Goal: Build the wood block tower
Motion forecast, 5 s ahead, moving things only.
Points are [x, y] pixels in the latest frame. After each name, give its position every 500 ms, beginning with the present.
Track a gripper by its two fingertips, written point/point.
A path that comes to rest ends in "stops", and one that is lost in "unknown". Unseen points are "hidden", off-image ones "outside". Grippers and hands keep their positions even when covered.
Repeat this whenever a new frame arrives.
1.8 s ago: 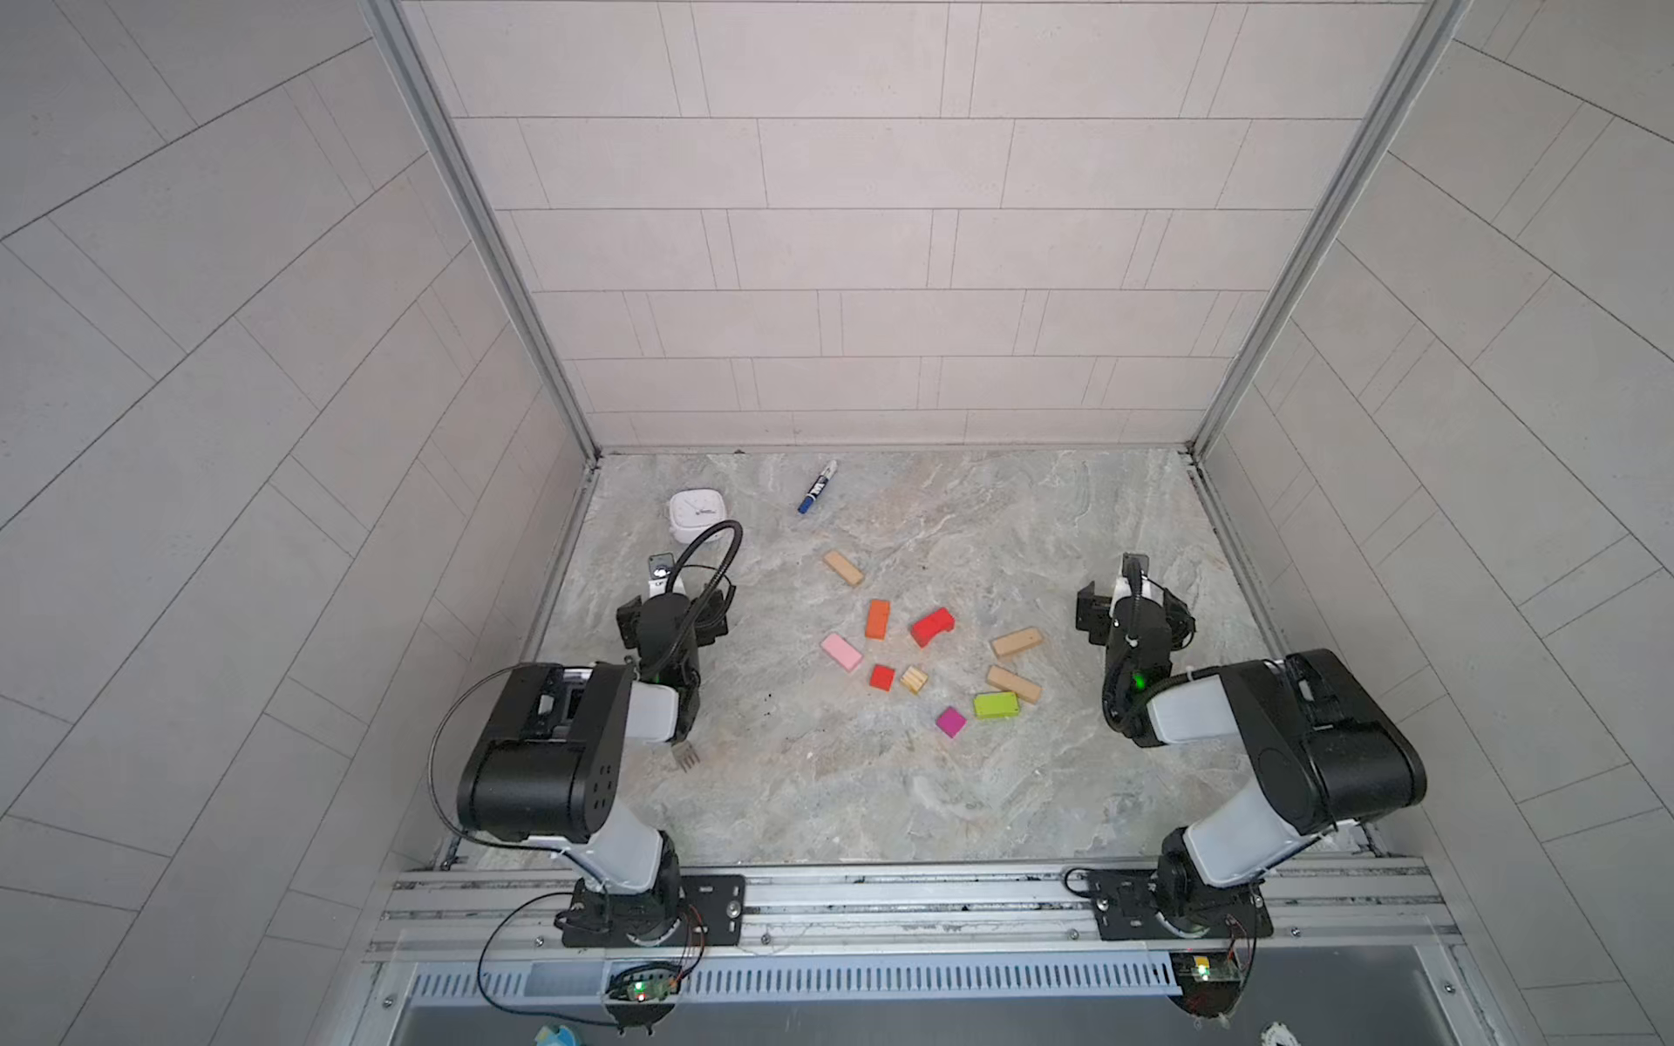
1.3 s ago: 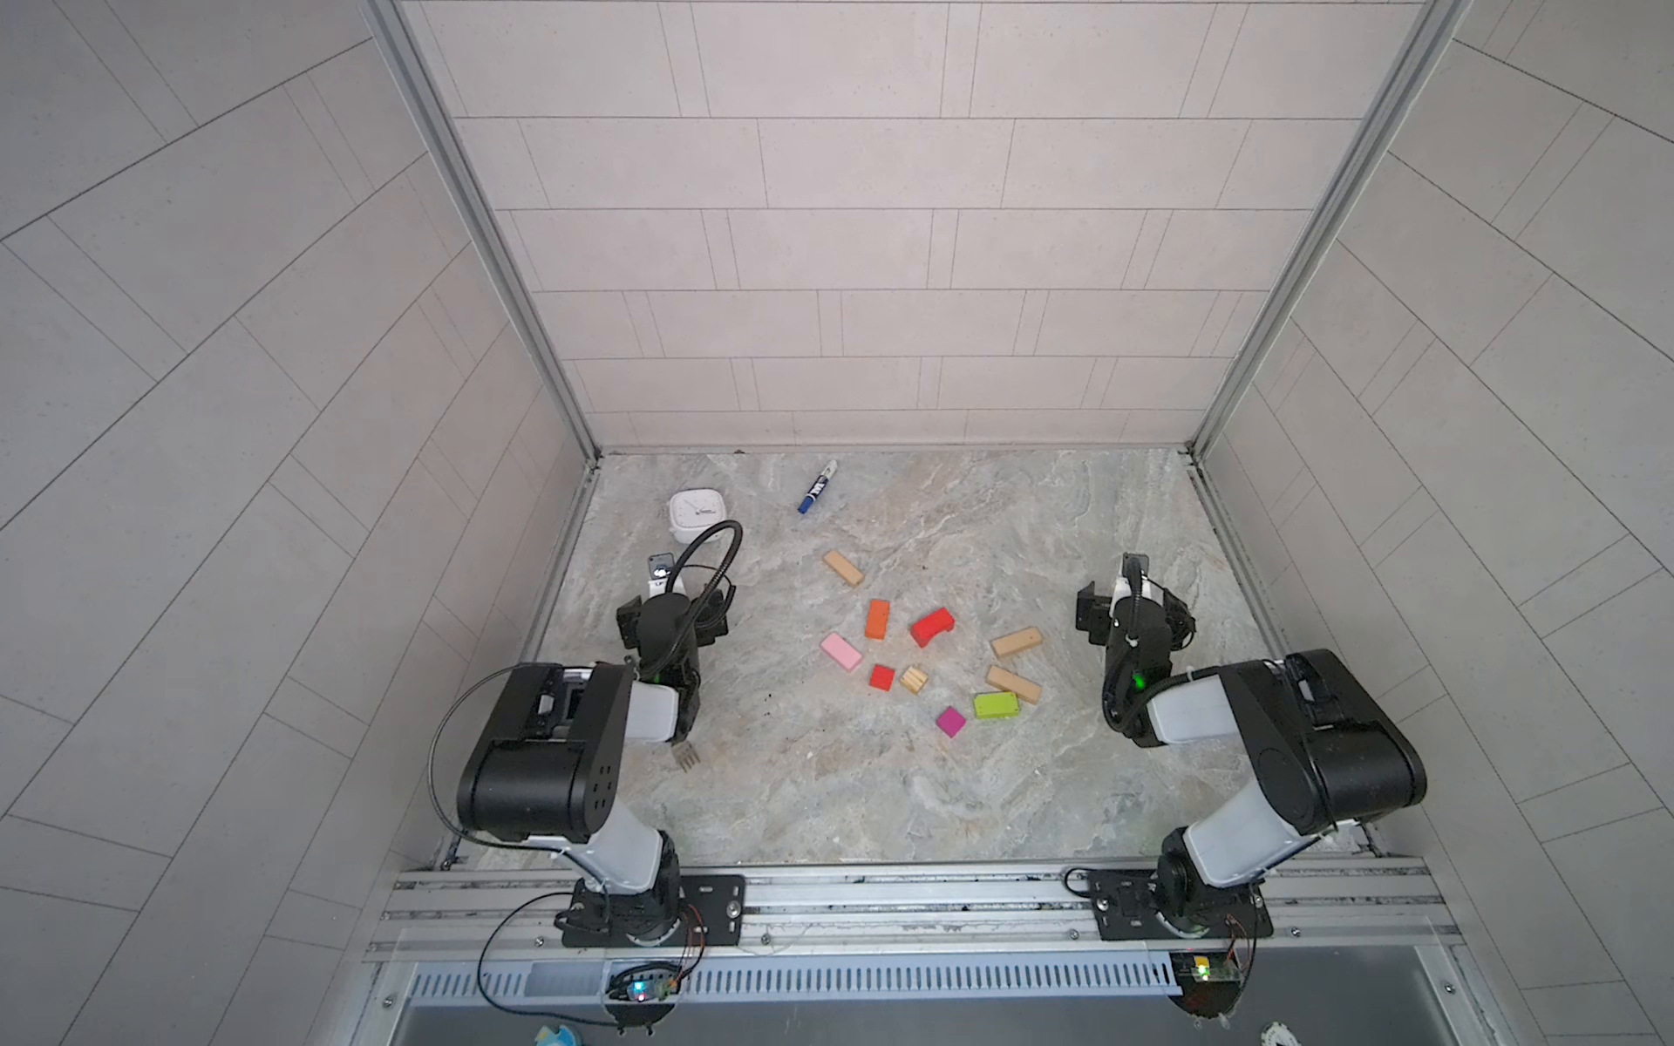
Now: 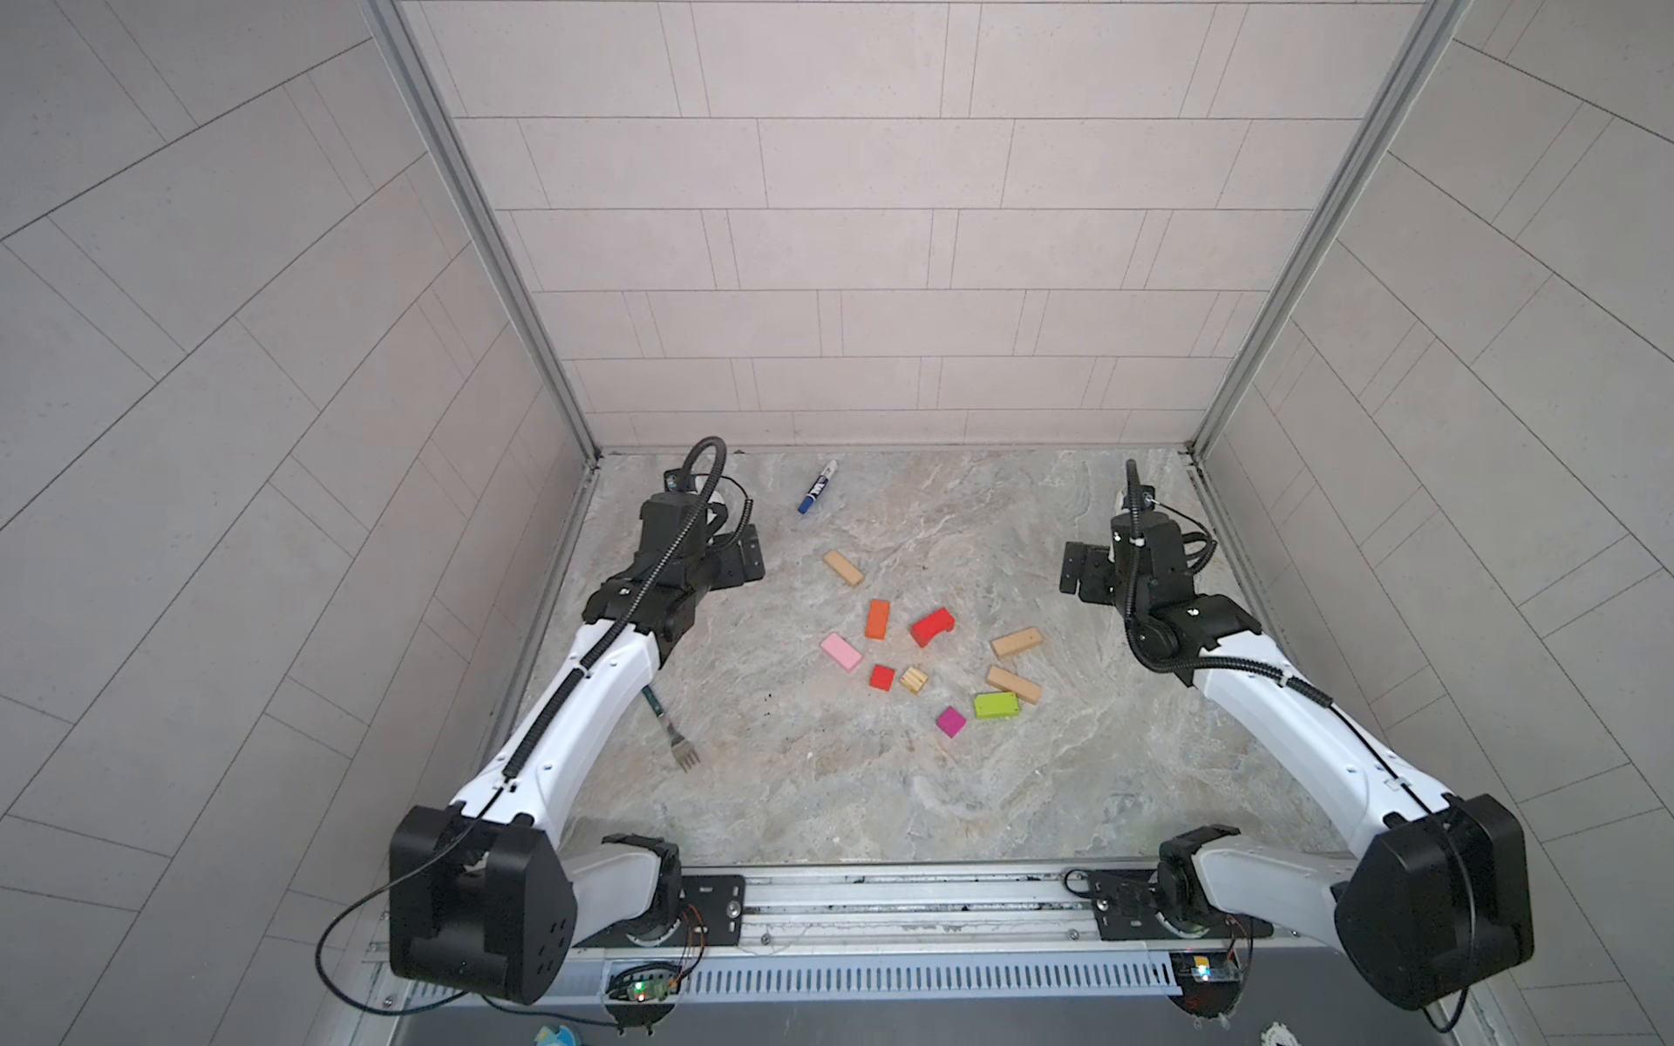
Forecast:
left gripper: [748, 531]/[758, 567] [783, 552]/[792, 586] [798, 562]/[806, 596] [804, 565]/[812, 598] [810, 569]/[818, 600] stops
right gripper: [1064, 588]/[1072, 549] [1031, 630]/[1035, 590] [1012, 646]/[1010, 607] [1004, 651]/[997, 613] [1001, 654]/[990, 616] [1008, 656]/[995, 619] [1012, 656]/[1002, 630] [1002, 633]/[996, 612] [993, 621]/[989, 600] stops

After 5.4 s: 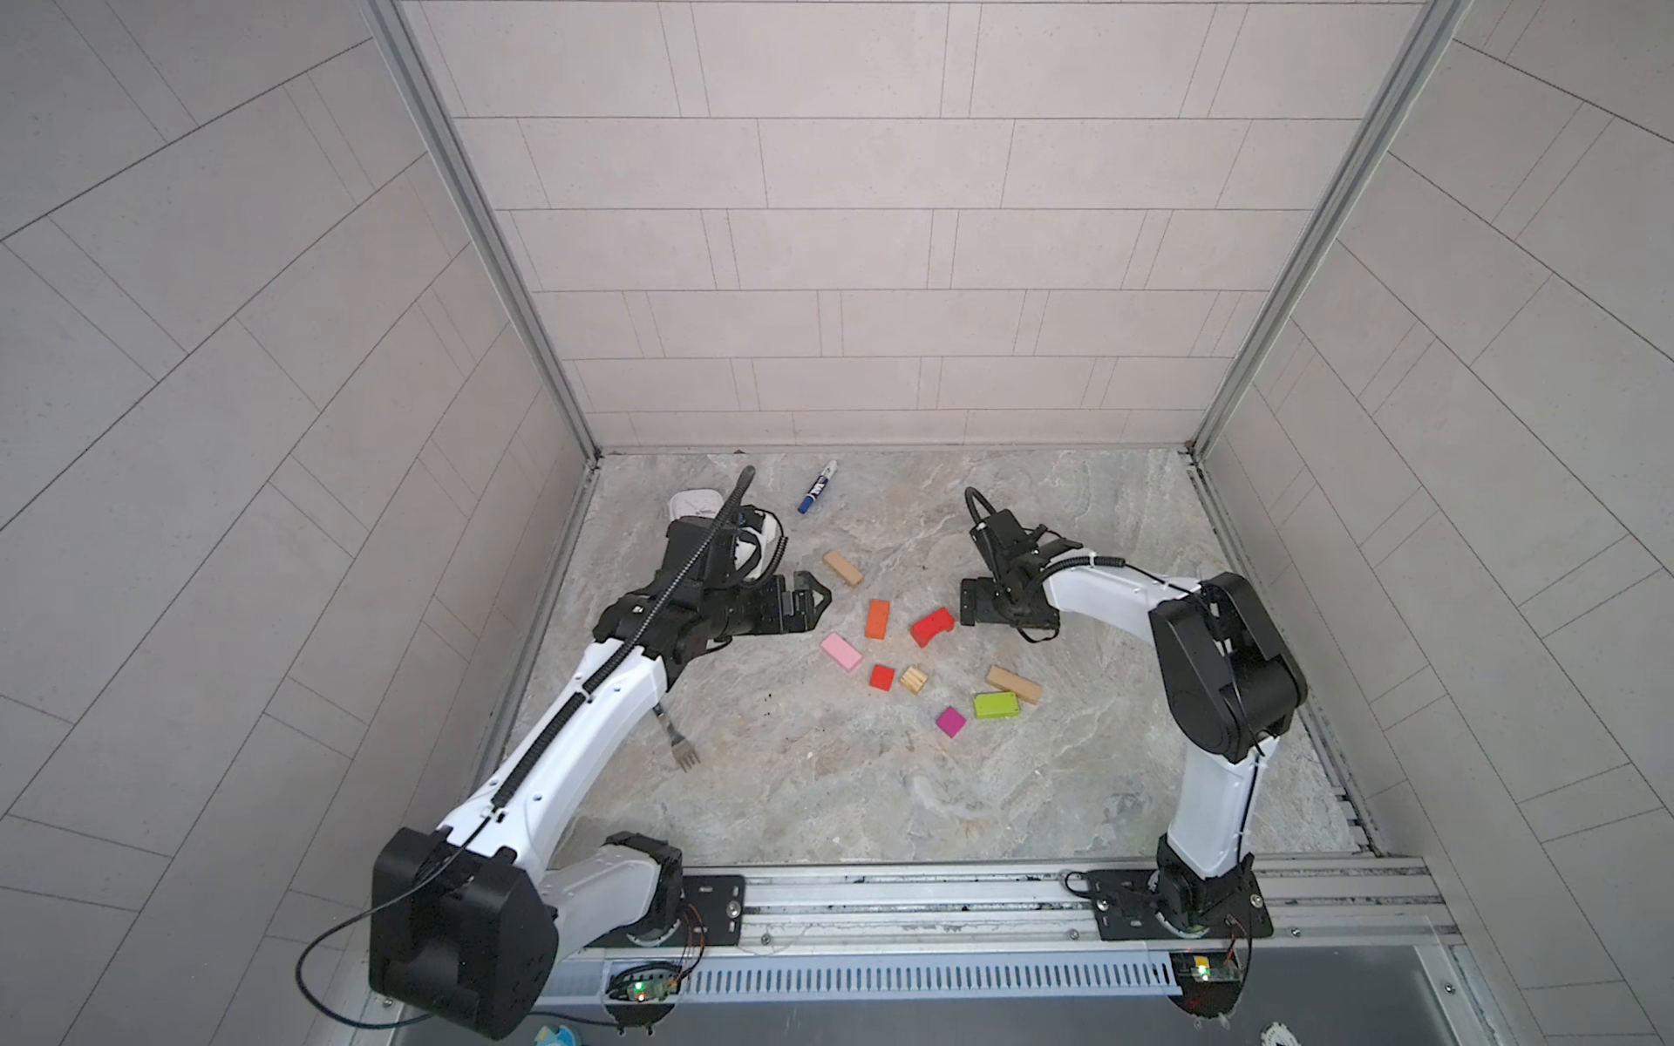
right gripper: [986, 625]/[983, 591] [990, 642]/[999, 606] [987, 671]/[1004, 636] [991, 688]/[1010, 655] [997, 691]/[1012, 666] [994, 686]/[1006, 665] [990, 672]/[995, 651] [991, 656]/[990, 635] stops

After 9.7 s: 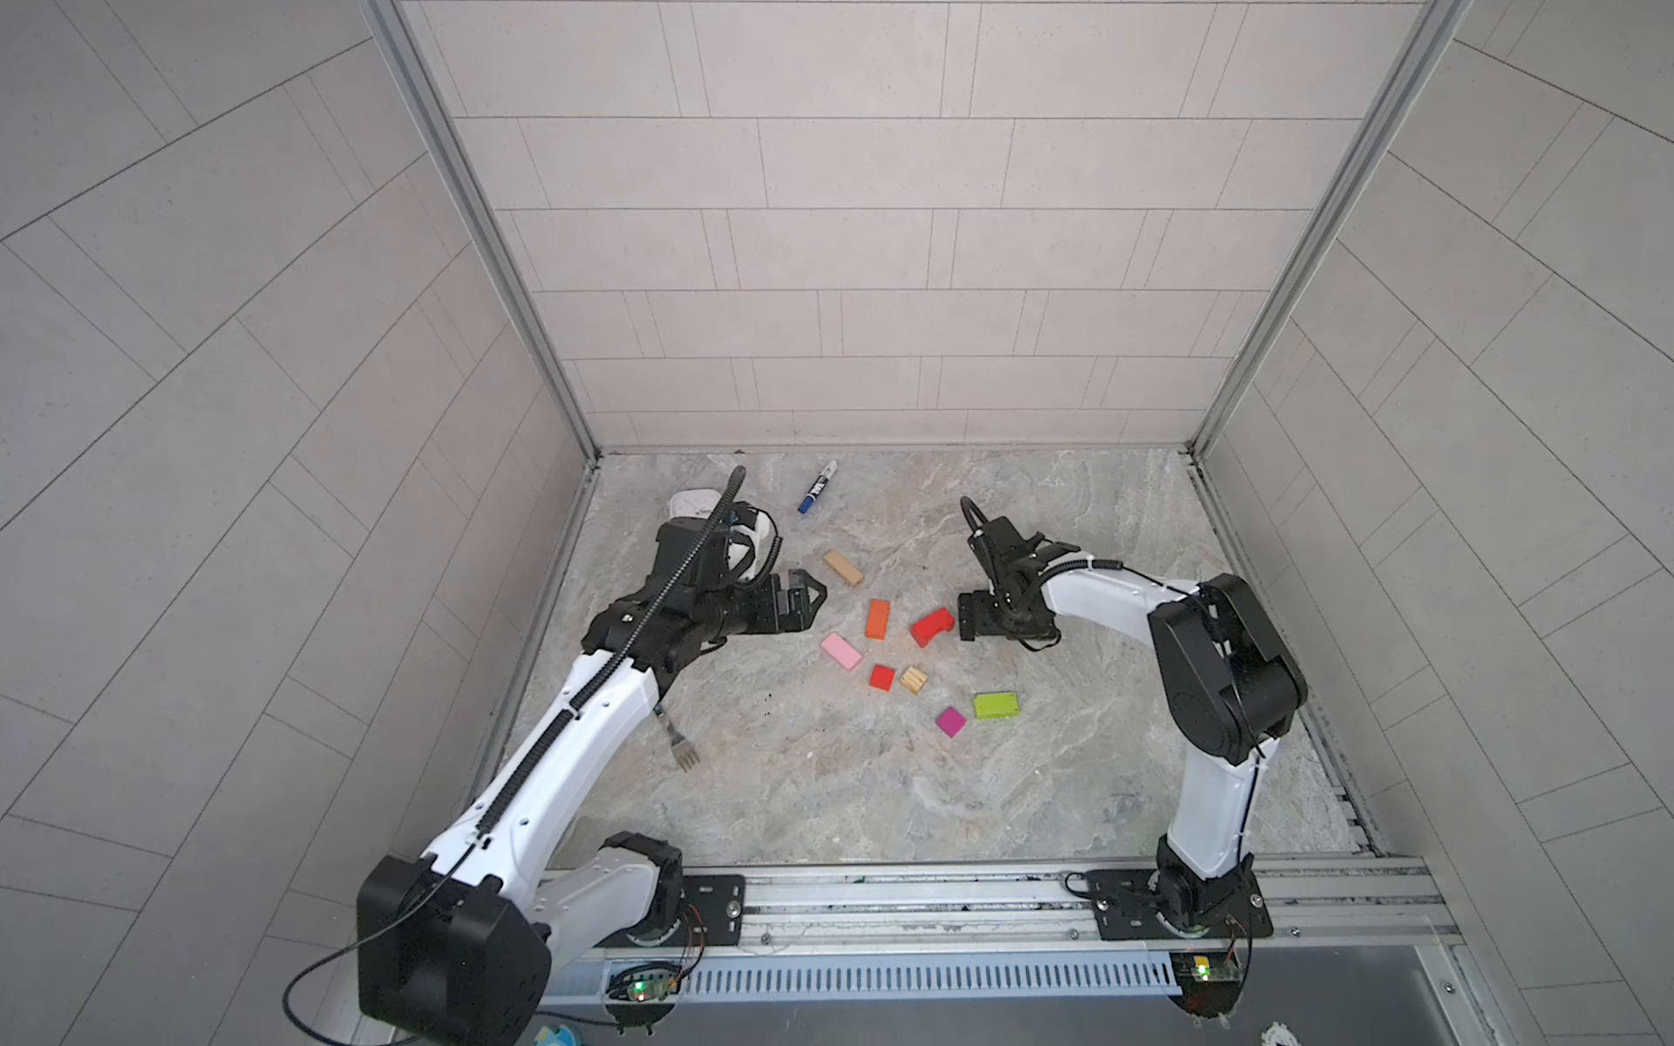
left gripper: [813, 578]/[819, 609] [813, 578]/[819, 609] [811, 573]/[816, 604] [829, 554]/[832, 591] [853, 544]/[829, 575] [863, 552]/[824, 581] [861, 558]/[826, 579] [852, 563]/[834, 575] [850, 569]/[830, 575] [848, 574]/[827, 575] [873, 611]/[852, 609]
right gripper: [981, 635]/[978, 604] [973, 633]/[970, 596] [952, 625]/[949, 588] [955, 656]/[955, 615] [955, 656]/[955, 615] [960, 664]/[957, 622] [969, 667]/[966, 626] [974, 670]/[971, 628] [978, 671]/[976, 629] [983, 672]/[980, 630] [1007, 668]/[1004, 626]

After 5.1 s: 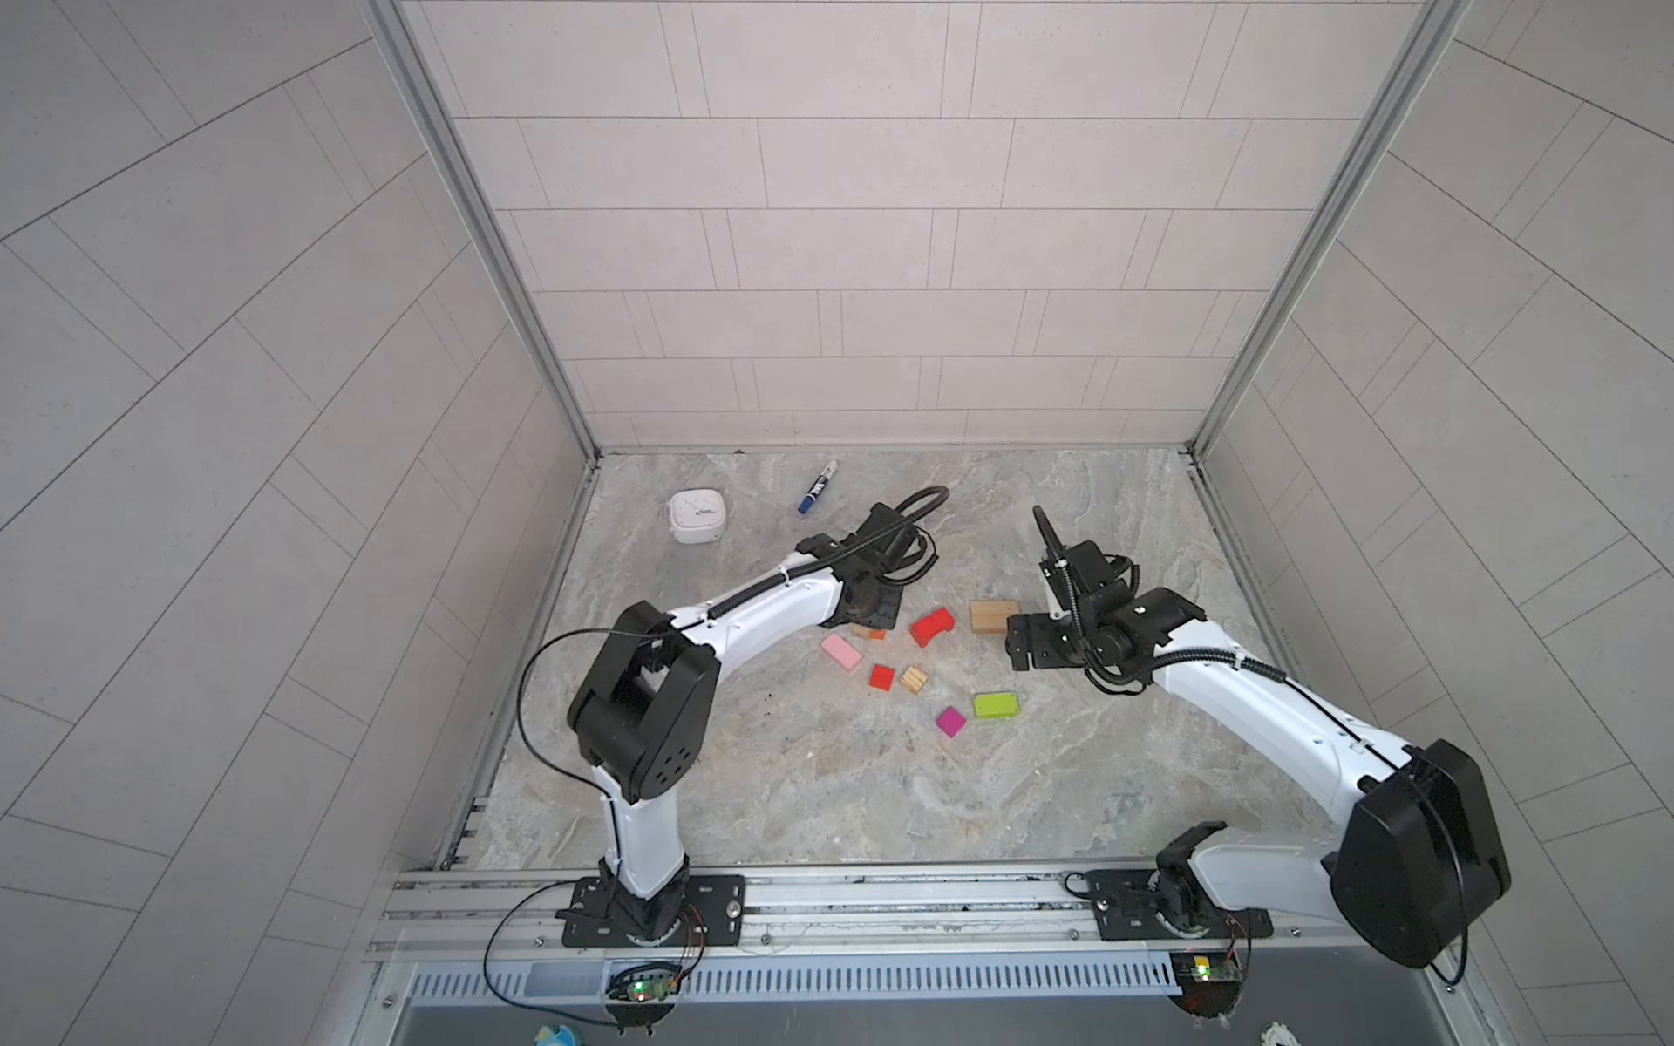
left gripper: [879, 620]/[858, 617] [866, 696]/[845, 688] [879, 745]/[858, 735] [879, 747]/[858, 737] [885, 754]/[847, 733] [871, 685]/[837, 688] [808, 588]/[808, 625] [766, 573]/[779, 609] stops
right gripper: [1012, 667]/[1010, 625] [1017, 675]/[1015, 633] [1020, 675]/[1017, 633] [1018, 677]/[1015, 635] [1015, 679]/[1013, 638] [991, 714]/[976, 677] [942, 756]/[916, 724] [895, 777]/[861, 751] [879, 777]/[842, 753] [877, 762]/[850, 747] [889, 741]/[869, 729]

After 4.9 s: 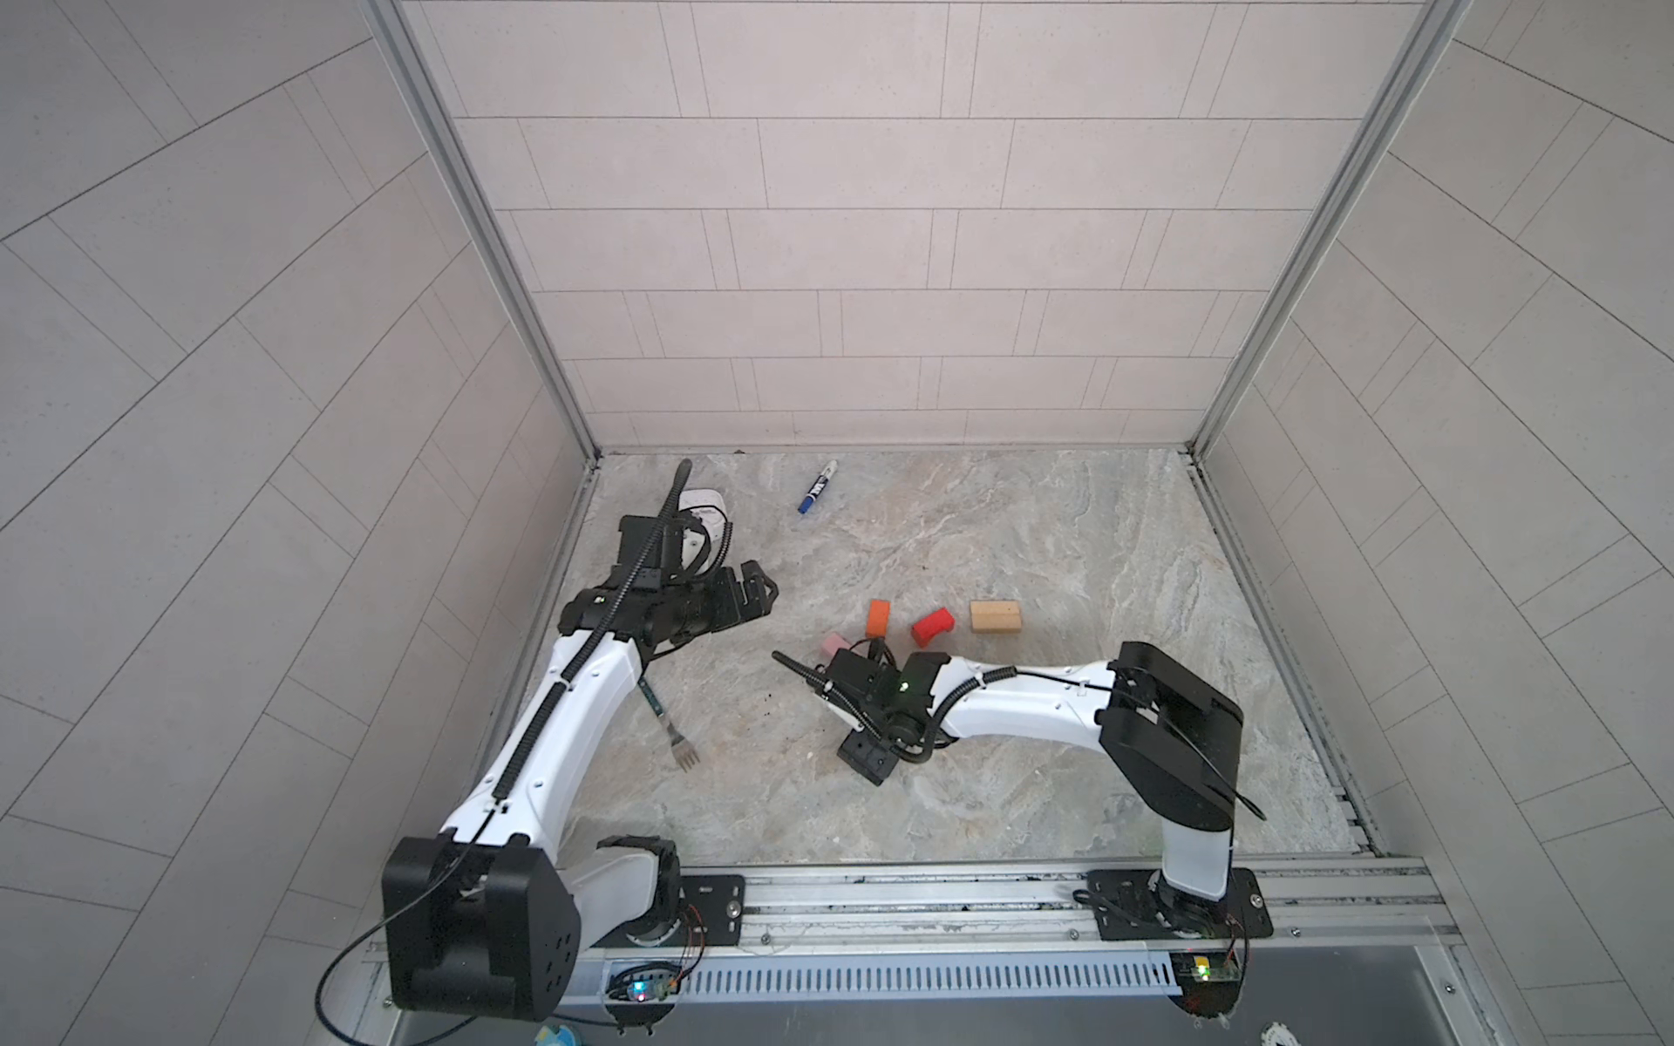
left gripper: [756, 565]/[769, 604] [770, 573]/[789, 607] [786, 575]/[810, 607] stops
right gripper: [879, 753]/[858, 743] [927, 698]/[913, 682] [972, 673]/[967, 653] [986, 664]/[983, 643] [991, 651]/[989, 630] stops

